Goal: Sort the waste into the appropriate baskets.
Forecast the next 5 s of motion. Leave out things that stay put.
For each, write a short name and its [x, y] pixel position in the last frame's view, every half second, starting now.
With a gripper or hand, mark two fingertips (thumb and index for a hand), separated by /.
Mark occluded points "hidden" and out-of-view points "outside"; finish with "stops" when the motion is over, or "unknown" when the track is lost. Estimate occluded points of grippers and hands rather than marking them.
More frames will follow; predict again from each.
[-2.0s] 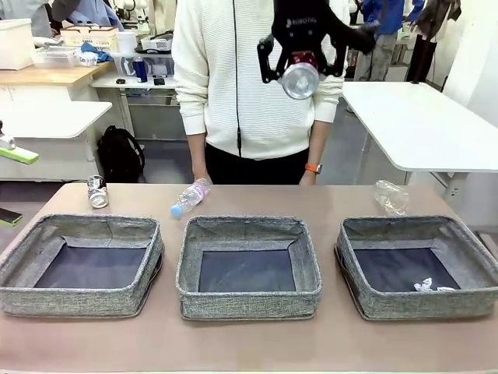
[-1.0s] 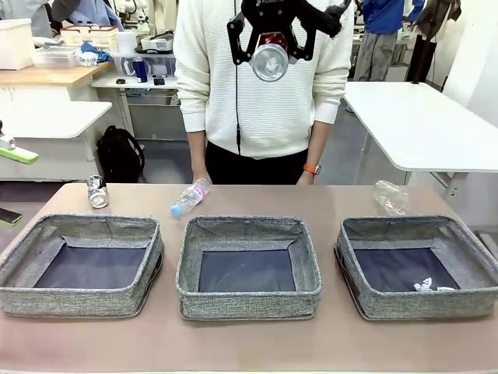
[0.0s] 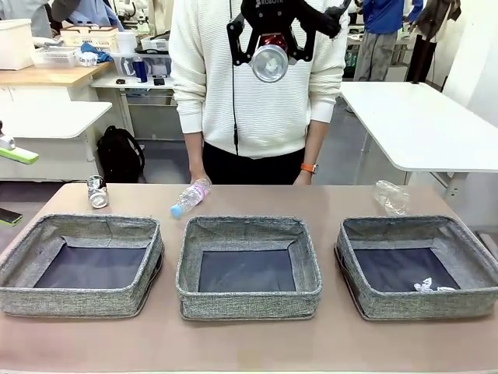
crushed red soda can: [271, 59] [271, 59] [271, 59] [271, 59] [265, 70] [249, 127] [236, 203] [240, 216] [240, 227] [257, 250] [267, 263]
hand on the left: [210, 192]/[202, 202] [210, 192]/[202, 202] [210, 192]/[202, 202] [209, 191]/[201, 201] [208, 191]/[200, 201] [208, 191]/[200, 201] [208, 191]/[200, 201] [208, 191]/[201, 201] [208, 191]/[200, 201] [206, 191]/[199, 201] [200, 191]/[193, 201]
hand on the right: [292, 192]/[297, 203] [277, 180]/[279, 190] [251, 148]/[251, 158] [246, 164]/[253, 183] [244, 170]/[254, 194] [244, 171]/[255, 194] [245, 171]/[256, 194] [246, 171]/[257, 194] [246, 171]/[257, 194] outside outside
robot's right gripper: [276, 82]/[274, 82] [276, 82]/[274, 82] [276, 82]/[274, 82] [276, 82]/[274, 82] [276, 82]/[274, 82] [246, 147]/[245, 148] [234, 222]/[232, 222] [239, 227]/[229, 226] [249, 227]/[225, 226] [260, 226]/[220, 223] [259, 219]/[215, 214]

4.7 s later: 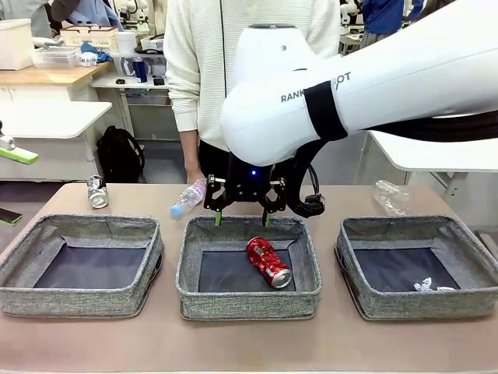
hand on the left: [205, 191]/[198, 201] [196, 191]/[189, 201] [187, 192]/[179, 202] [186, 192]/[178, 202] [190, 192]/[182, 202] [204, 191]/[196, 201] [203, 189]/[196, 199] [212, 177]/[214, 183] [218, 135]/[198, 157] [219, 137]/[198, 160] [218, 140]/[198, 163]
hand on the right: outside outside [275, 189]/[281, 199] [274, 190]/[280, 200] [277, 191]/[283, 201] [284, 191]/[289, 202] stops
robot's left gripper: [33, 162]/[18, 217] [33, 162]/[18, 217] [32, 162]/[17, 217] [33, 162]/[18, 217] [32, 162]/[18, 217] [32, 162]/[18, 217] [32, 162]/[18, 217] [32, 162]/[18, 217] [32, 162]/[18, 217] [32, 162]/[18, 217] [88, 181]/[60, 208]
robot's right gripper: [262, 224]/[219, 221] [246, 199]/[204, 183] [288, 173]/[275, 124] [378, 171]/[387, 119] [391, 175]/[399, 125] stops

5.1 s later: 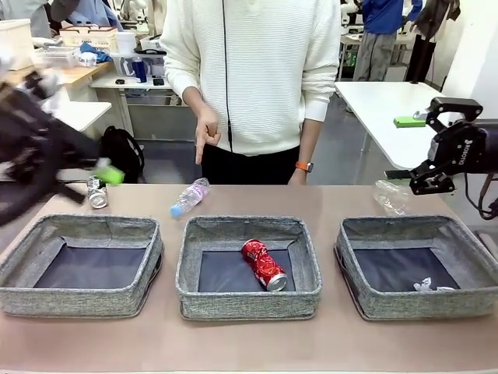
hand on the right: [286, 192]/[292, 203] [286, 192]/[291, 203] [286, 191]/[291, 202] [286, 191]/[291, 202] [286, 191]/[291, 202] [285, 191]/[291, 202] [285, 191]/[290, 202] [283, 191]/[289, 202] [282, 190]/[288, 201] [281, 190]/[286, 201] [275, 189]/[281, 200]
robot's left gripper: [116, 180]/[85, 198] [165, 160]/[130, 154] [168, 176]/[138, 167] [201, 184]/[180, 176] [204, 189]/[183, 181] [202, 195]/[182, 186] [199, 200]/[178, 191] [194, 200]/[181, 195] [193, 202]/[184, 197] [190, 200]/[185, 198] [186, 198]/[181, 195]

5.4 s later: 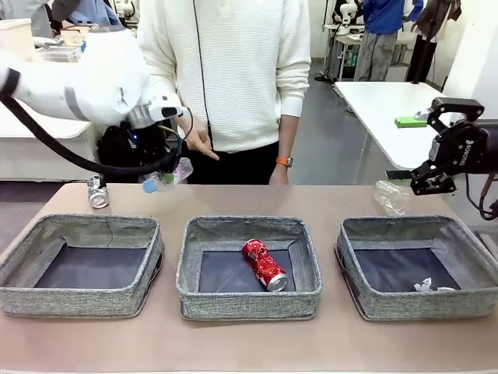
clear plastic bottle with blue cap: [169, 175] [184, 165] [198, 155] [213, 145] [242, 102] [256, 84] [253, 93] [254, 93] [254, 58] [256, 38] [256, 41]
hand on the left: [209, 148]/[219, 159] [204, 162]/[208, 172] [199, 176]/[197, 186] [194, 189]/[186, 199] [207, 189]/[200, 200] [212, 189]/[205, 200] [216, 190]/[209, 201] stops
hand on the right: [268, 189]/[274, 199] [269, 189]/[275, 200] [271, 190]/[276, 201] [272, 191]/[278, 202] [286, 192]/[292, 203] [294, 194]/[300, 204] stops
robot's left gripper: [169, 181]/[163, 179] [164, 185]/[156, 185] [168, 195]/[160, 194] [223, 144]/[212, 145] [249, 104]/[237, 105] [265, 88]/[253, 88] [262, 98]/[249, 99] [263, 98]/[250, 99] [264, 57]/[251, 58] [266, 45]/[253, 46] [266, 46]/[253, 48]

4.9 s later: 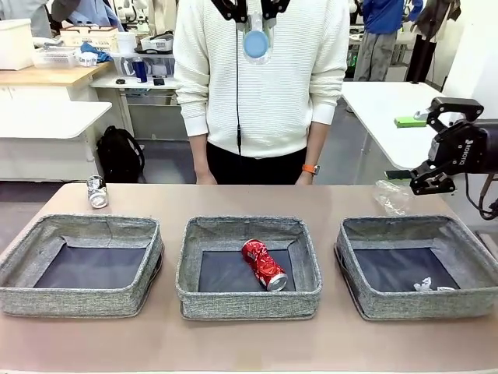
clear plastic bottle with blue cap: [256, 41] [256, 41] [256, 41] [256, 41] [256, 42] [175, 76] [84, 149] [85, 173] [86, 196] [83, 200] [91, 248]
hand on the left: [217, 190]/[210, 201] [213, 177]/[211, 185] [186, 162]/[167, 174] [160, 153]/[125, 171] [160, 153]/[125, 172] [159, 154]/[124, 174] [160, 157]/[125, 176] [160, 157]/[126, 178] stops
hand on the right: [294, 192]/[300, 203] [292, 192]/[297, 202] [290, 192]/[296, 202] [289, 192]/[295, 202] [289, 192]/[294, 203] [289, 192]/[294, 203] [289, 192]/[294, 203] [288, 192]/[293, 203] stops
robot's left gripper: [266, 47]/[253, 48] [266, 46]/[253, 48] [266, 46]/[253, 48] [266, 46]/[253, 48] [266, 48]/[253, 49] [185, 85]/[173, 85] [93, 148]/[82, 148] [93, 182]/[83, 183] [91, 199]/[81, 199] [91, 202]/[75, 203] [94, 206]/[67, 206]

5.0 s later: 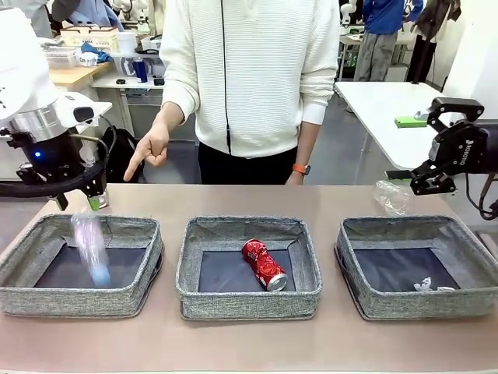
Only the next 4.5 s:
clear plastic bottle with blue cap: [91, 248] [60, 270] [64, 267] stops
hand on the left: [157, 159]/[124, 180] [156, 159]/[123, 180] [186, 176]/[172, 189] [190, 189]/[183, 199] [189, 189]/[182, 199] [193, 189]/[186, 199] [203, 189]/[195, 199] stops
hand on the right: [284, 192]/[289, 202] [282, 192]/[287, 202] [271, 191]/[277, 201] [263, 189]/[268, 199] [262, 189]/[268, 199] [267, 190]/[272, 200] [277, 191]/[282, 201] [281, 190]/[286, 200] [294, 168]/[296, 179] [331, 161]/[357, 171]
robot's left gripper: [94, 206]/[67, 206] [96, 205]/[53, 202] [111, 184]/[70, 188] [124, 93]/[105, 134] [64, 102]/[58, 150] [55, 111]/[49, 157] stops

